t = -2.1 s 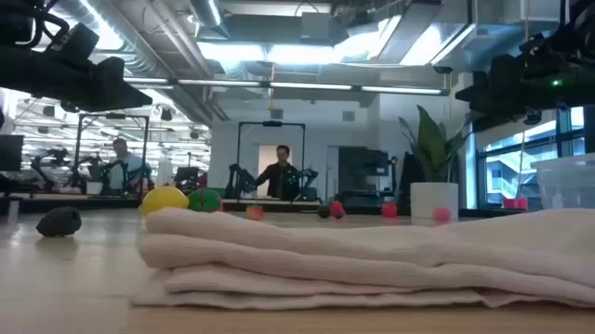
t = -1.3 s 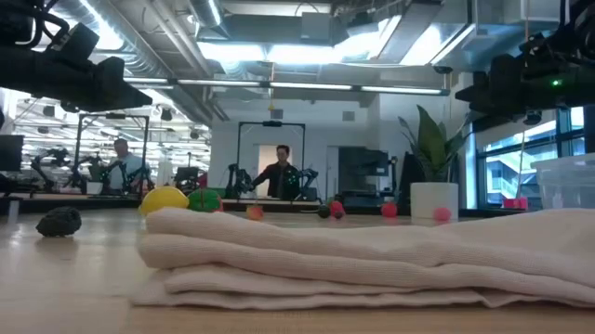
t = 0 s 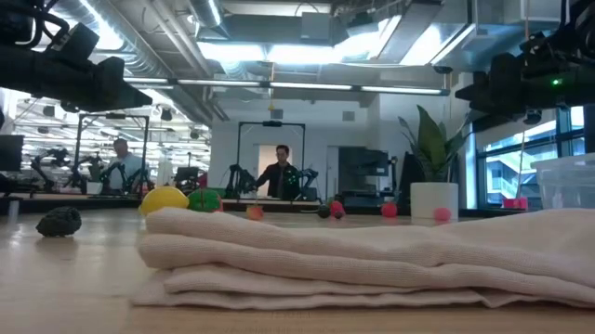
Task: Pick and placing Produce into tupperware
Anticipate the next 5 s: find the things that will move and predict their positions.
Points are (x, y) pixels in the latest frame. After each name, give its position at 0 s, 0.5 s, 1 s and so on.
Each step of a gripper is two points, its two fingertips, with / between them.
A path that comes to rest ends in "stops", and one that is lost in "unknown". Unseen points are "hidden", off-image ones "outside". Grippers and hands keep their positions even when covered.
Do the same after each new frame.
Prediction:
robot's right gripper: (455, 95)/(468, 105) (454, 92)/(467, 104) (452, 86)/(460, 102) (453, 79)/(461, 94) (453, 71)/(459, 96) (444, 90)/(456, 107) (435, 147)/(458, 157) (432, 173)/(460, 181) (428, 194)/(457, 199) (423, 206)/(453, 209) (415, 213)/(444, 215)

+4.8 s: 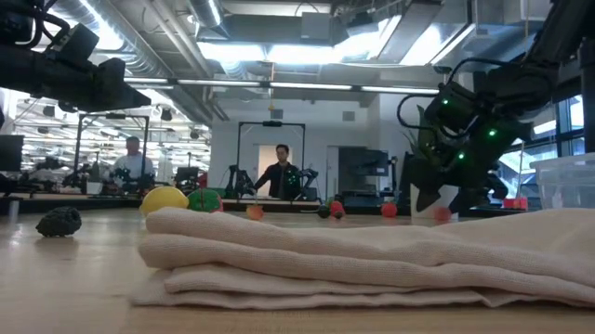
small pink fruit: (442, 214) (442, 214) (441, 214) (438, 214) (419, 202) (395, 140) (500, 52) hidden hidden hidden hidden
robot's right gripper: (416, 210)/(445, 213) (420, 218)/(450, 219) (426, 218)/(445, 219) (427, 217)/(436, 218) (404, 210)/(411, 212) (376, 133)/(378, 137) (498, 21)/(498, 32) outside outside outside (572, 67)/(573, 91)

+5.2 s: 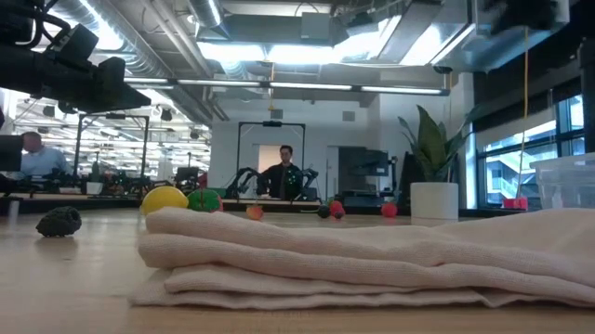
robot's right gripper: (482, 12)/(485, 37) (385, 35)/(400, 44) (366, 96)/(388, 99) (364, 154)/(387, 153) (368, 176)/(391, 175) (370, 182)/(392, 180) (367, 187)/(391, 186) (362, 191)/(393, 192) (363, 190)/(394, 194) (362, 189)/(398, 193) (358, 191)/(399, 196)

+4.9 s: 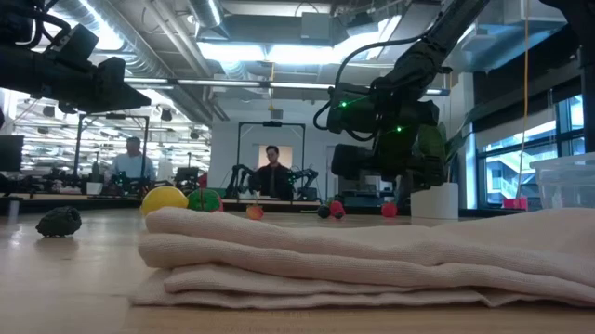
round red fruit: (389, 210) (389, 210) (389, 210) (389, 210) (389, 210) (389, 210) (389, 210) (388, 210) (383, 209) (363, 163) (343, 95)
robot's right gripper: (359, 190)/(400, 195) (359, 195)/(400, 202) (364, 197)/(403, 202) (372, 203)/(410, 207) (372, 211)/(410, 214) (372, 213)/(406, 217) (369, 213)/(402, 216) (376, 213)/(395, 216) (378, 214)/(392, 215) (342, 183)/(356, 186) (379, 55)/(395, 61)

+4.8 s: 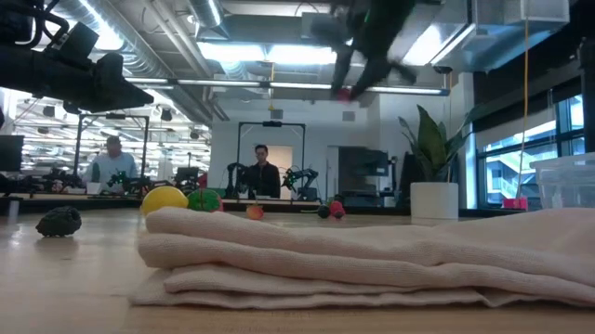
robot's right gripper: (333, 96)/(348, 101) (441, 31)/(461, 37) (581, 61)/outside outside outside (551, 123)/(591, 112) (371, 67)/(396, 78) (339, 91)/(353, 104) (332, 139)/(339, 140) (332, 166)/(338, 161) (341, 189)/(347, 185)

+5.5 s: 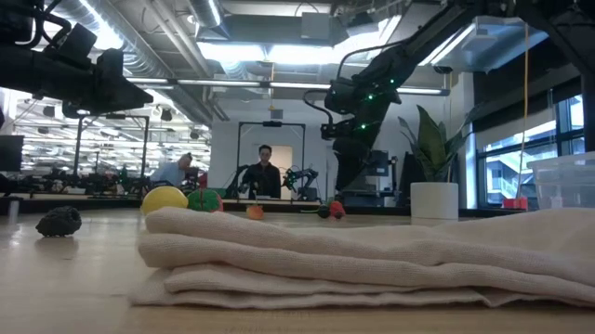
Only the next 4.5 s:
red strawberry: (336, 209) (336, 209) (336, 209) (336, 209) (346, 185) (368, 143) (470, 53) hidden hidden hidden
robot's right gripper: (338, 189)/(344, 187) (336, 205)/(342, 202) (334, 211)/(339, 208) (333, 209)/(336, 207) (334, 208)/(337, 207) (364, 141)/(368, 144) (461, 51)/(467, 60) (579, 122)/(590, 129) outside outside

